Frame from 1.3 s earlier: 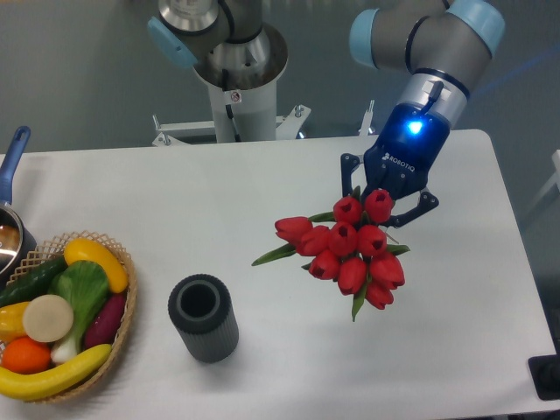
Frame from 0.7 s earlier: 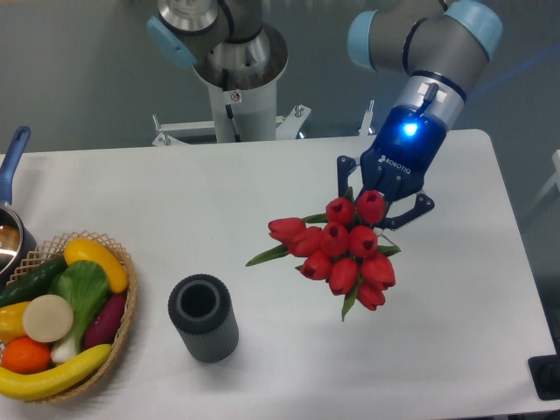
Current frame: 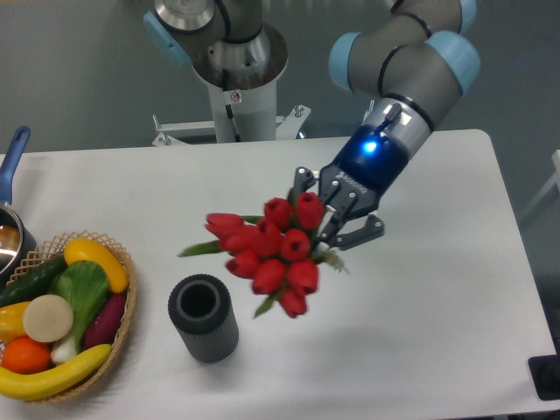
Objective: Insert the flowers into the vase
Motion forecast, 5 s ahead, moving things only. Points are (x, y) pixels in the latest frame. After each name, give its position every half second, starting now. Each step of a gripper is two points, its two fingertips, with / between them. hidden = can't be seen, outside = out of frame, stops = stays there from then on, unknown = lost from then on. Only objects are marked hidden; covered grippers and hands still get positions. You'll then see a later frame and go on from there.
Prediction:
red tulip bouquet: (270, 252) (208, 214) (160, 195) (136, 207) (133, 227) (153, 252) (172, 275) (176, 285) (174, 288) (176, 292) (181, 295)
gripper: (299, 265)/(283, 252) (232, 248)/(220, 233) (176, 231)/(166, 215) (141, 237)/(133, 220) (148, 258)/(140, 241) (172, 275)/(164, 258) (186, 298)/(177, 282) (187, 306)/(179, 290) (184, 304)/(176, 289) (186, 310)/(178, 294) (190, 312)/(178, 290)

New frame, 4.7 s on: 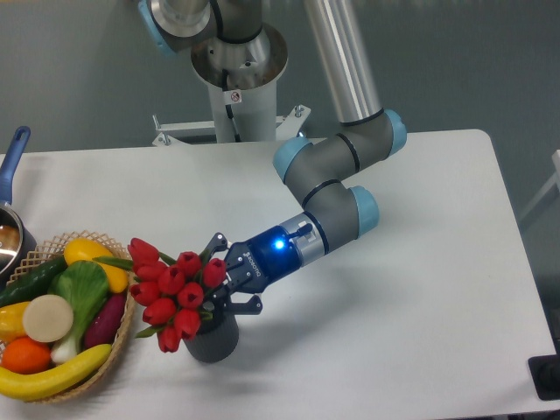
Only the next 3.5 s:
red tulip bouquet: (178, 295) (184, 295) (190, 295) stops
gripper: (186, 311)/(178, 293) (195, 314)/(179, 285) (210, 319)/(183, 271) (232, 315)/(201, 267) (292, 288)/(252, 249) (362, 247)/(314, 221) (419, 181)/(366, 167) (430, 149)/(385, 128)

